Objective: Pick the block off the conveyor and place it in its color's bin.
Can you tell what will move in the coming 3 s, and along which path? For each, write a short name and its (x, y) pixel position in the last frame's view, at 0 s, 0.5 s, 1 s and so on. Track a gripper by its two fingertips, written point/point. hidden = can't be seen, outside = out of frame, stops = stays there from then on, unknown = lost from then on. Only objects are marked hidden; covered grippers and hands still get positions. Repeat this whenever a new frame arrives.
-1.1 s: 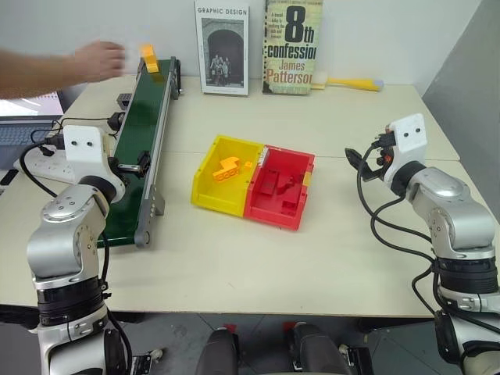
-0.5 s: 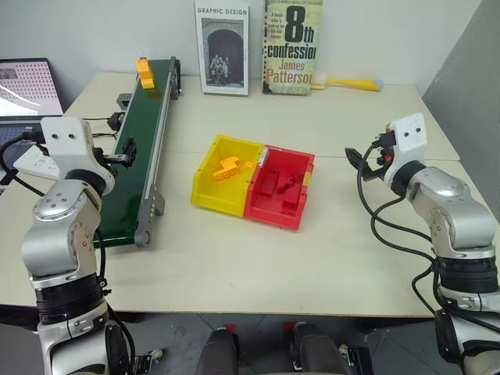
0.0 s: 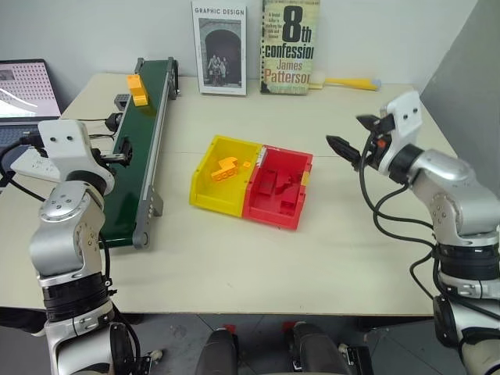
orange-yellow toy block: (137, 90) (132, 108) (127, 127) (120, 146) (135, 159) (222, 157) (219, 186)
left gripper: (127, 138)/(81, 140) (127, 141)/(84, 143) (128, 144)/(86, 146) (132, 148)/(95, 151) (146, 150)/(125, 151) (236, 152)/(220, 140) (243, 162)/(226, 138)
right gripper: (326, 137)/(356, 117) (298, 144)/(318, 113) (281, 159)/(294, 123) (281, 166)/(294, 129) (284, 173)/(297, 136) (293, 203)/(309, 165) (303, 204)/(321, 168)

